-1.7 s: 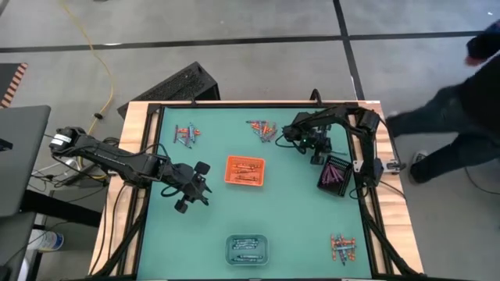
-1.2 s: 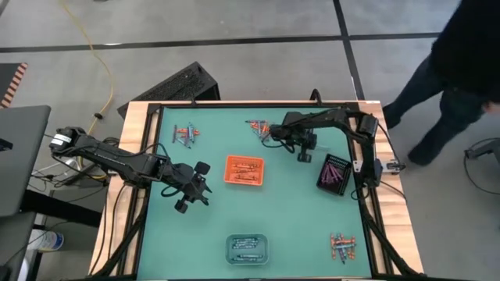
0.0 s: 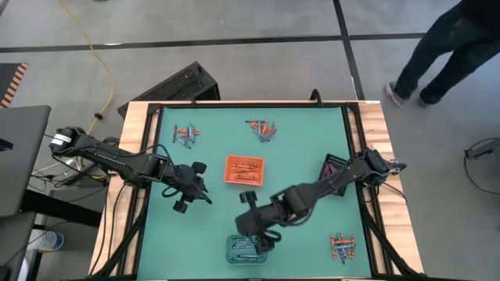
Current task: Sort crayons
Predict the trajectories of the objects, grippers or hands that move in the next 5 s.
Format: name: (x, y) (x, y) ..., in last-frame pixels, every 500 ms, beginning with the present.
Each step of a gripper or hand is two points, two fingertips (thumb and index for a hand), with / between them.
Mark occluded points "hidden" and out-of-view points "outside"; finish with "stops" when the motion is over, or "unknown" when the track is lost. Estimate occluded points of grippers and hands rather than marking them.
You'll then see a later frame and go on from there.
hand on the left: outside outside outside outside outside outside (199, 275)/(203, 265) (202, 271)/(207, 260) (204, 266)/(210, 255) (201, 267)/(206, 256) outside
robot's left gripper: (208, 193)/(205, 198) (210, 193)/(208, 199) (212, 193)/(209, 199) (212, 186)/(210, 192) (222, 165)/(221, 171) (239, 139)/(239, 144) (246, 121)/(245, 126) (246, 120)/(245, 124) stops
robot's right gripper: (239, 228)/(239, 228) (244, 251)/(244, 251) (246, 250)/(245, 246) (248, 245)/(246, 235) (262, 238)/(262, 230) (262, 236)/(263, 229) (270, 239)/(272, 232) (278, 248)/(281, 241) (277, 247)/(280, 239) (276, 248)/(279, 241) (278, 243)/(281, 236)

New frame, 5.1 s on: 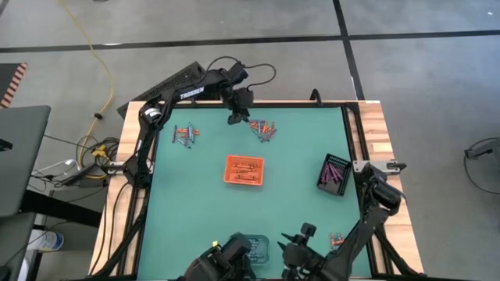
hand on the right: outside outside outside outside outside (311, 270)/(305, 257) (310, 268)/(303, 254) (308, 267)/(301, 252) (300, 275)/(295, 263) (294, 279)/(288, 270) (293, 279)/(287, 276)
robot's left gripper: (250, 117)/(249, 121) (249, 131)/(248, 135) (249, 129)/(247, 134) (241, 132)/(239, 137) (229, 145)/(228, 150) (224, 165)/(224, 171) (225, 172)/(225, 177) stops
robot's right gripper: (278, 239)/(281, 232) (283, 195)/(286, 190) (286, 171)/(288, 165) (281, 145)/(282, 139) (274, 132)/(274, 126) (275, 123)/(274, 118) (274, 125)/(272, 120) (279, 122)/(276, 118) (278, 131)/(275, 126) (270, 136)/(267, 132) (270, 140)/(268, 135)

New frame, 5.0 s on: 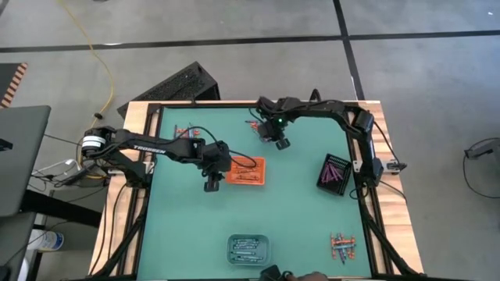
purple crayon: (269, 136) (269, 136) (269, 136) hidden hidden hidden hidden hidden (334, 175) stops
hand on the right: (293, 279)/(287, 276) (296, 279)/(291, 277) outside outside outside outside outside outside outside (313, 272)/(308, 259) (311, 273)/(306, 260)
robot's left gripper: (225, 172)/(225, 178) (226, 173)/(225, 179) (226, 173)/(225, 179) (226, 176)/(225, 181) (231, 180)/(230, 185) (231, 181)/(229, 187) (232, 181)/(231, 187) (231, 181)/(230, 187) (232, 184)/(230, 190) (231, 188)/(229, 194) (231, 188)/(229, 194)
robot's right gripper: (270, 140)/(268, 135) (270, 138)/(270, 136) (270, 138)/(270, 137) (276, 141)/(276, 141) (309, 153)/(309, 153) (338, 174)/(338, 174) (339, 179)/(337, 177) (333, 175)/(328, 168) (302, 147)/(300, 140) (288, 128)/(286, 122) (282, 124)/(279, 119)

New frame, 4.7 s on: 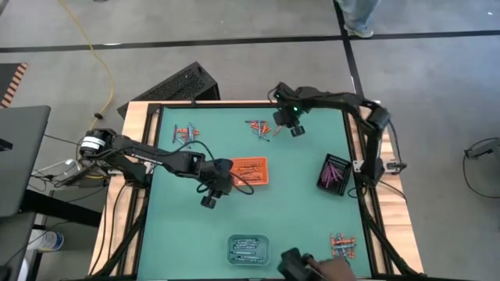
orange crayon: (279, 129) (278, 129) (277, 129) (274, 133) hidden (252, 169) stops
robot's left gripper: (231, 188)/(229, 194) (230, 189)/(228, 194) (229, 189)/(227, 195) (227, 192)/(225, 197) (225, 190)/(223, 196) (221, 173)/(220, 179) stops
robot's right gripper: (285, 126)/(283, 120) (284, 128)/(281, 123) (282, 129)/(281, 129) (286, 130)/(286, 130) (275, 149)/(275, 149) (253, 167)/(253, 167) (253, 166)/(253, 166) (253, 168)/(253, 168) (251, 168)/(251, 168) (254, 173)/(254, 173) (257, 168)/(255, 158)

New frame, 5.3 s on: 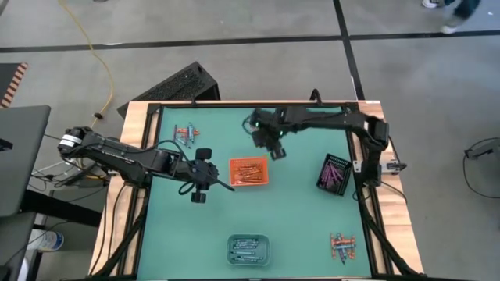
orange crayon: hidden (259, 128) (259, 128) (259, 128) (260, 132) (260, 133) hidden hidden hidden (245, 174) (246, 173)
blue crayon: hidden (259, 129) (259, 129) (259, 129) (254, 131) (239, 130) (227, 125) (221, 123) stops
blue crayon: hidden (261, 136) (261, 136) (261, 136) (262, 139) (263, 147) (265, 152) hidden hidden hidden hidden
orange crayon: hidden (262, 130) (262, 130) (262, 130) (261, 137) (262, 144) (262, 147) hidden hidden hidden hidden
orange crayon: hidden (265, 130) hidden hidden (262, 135) (263, 140) (263, 140) hidden hidden hidden hidden
hand on the right: outside (292, 278)/(286, 268) (288, 274)/(280, 261) (286, 272)/(277, 258) (288, 274)/(281, 262) (287, 276)/(280, 265) (287, 279)/(280, 274) outside outside outside outside
robot's right gripper: (265, 145)/(262, 136) (268, 129)/(265, 122) (269, 129)/(266, 125) (267, 128)/(263, 123) (269, 129)/(267, 128) (267, 127)/(267, 127) (266, 128)/(266, 128) (258, 156)/(258, 156) (249, 178)/(248, 178) (249, 169)/(248, 168) (250, 172)/(250, 170)

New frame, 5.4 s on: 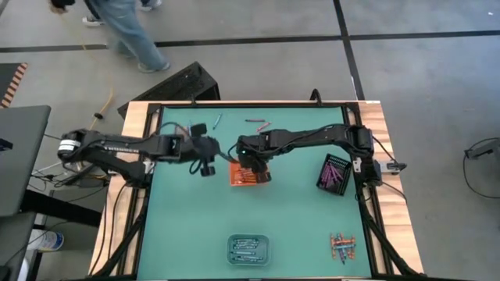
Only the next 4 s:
robot's left gripper: (217, 143)/(219, 149) (212, 121)/(215, 125) (215, 119)/(219, 123) (214, 117)/(219, 122) (214, 128)/(216, 130) (216, 131)/(216, 131) (226, 138)/(226, 138) (232, 177)/(232, 177) (237, 221)/(237, 221)
robot's right gripper: (252, 169)/(250, 161) (257, 163)/(256, 155) (279, 173)/(278, 165) (287, 174)/(287, 166) (288, 178)/(288, 170) stops

